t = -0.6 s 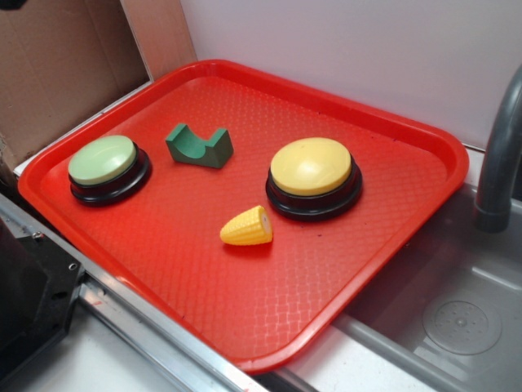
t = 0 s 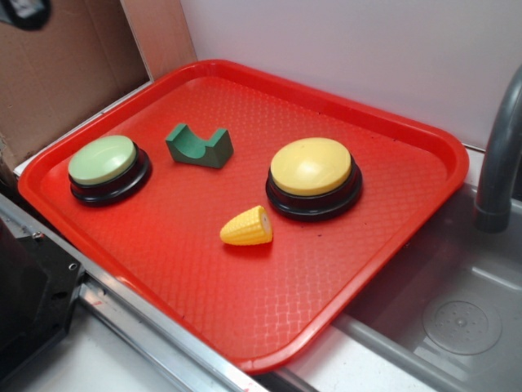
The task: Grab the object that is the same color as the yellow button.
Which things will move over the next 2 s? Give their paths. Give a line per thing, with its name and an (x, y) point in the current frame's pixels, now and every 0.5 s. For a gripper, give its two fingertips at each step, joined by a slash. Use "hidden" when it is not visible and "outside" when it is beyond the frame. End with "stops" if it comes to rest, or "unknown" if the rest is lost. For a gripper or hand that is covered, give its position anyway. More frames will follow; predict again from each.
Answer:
robot's right gripper: (7, 10)/(49, 25) (119, 89)/(159, 112) (202, 158)/(239, 183) (235, 211)/(269, 243) (248, 223)/(273, 247)

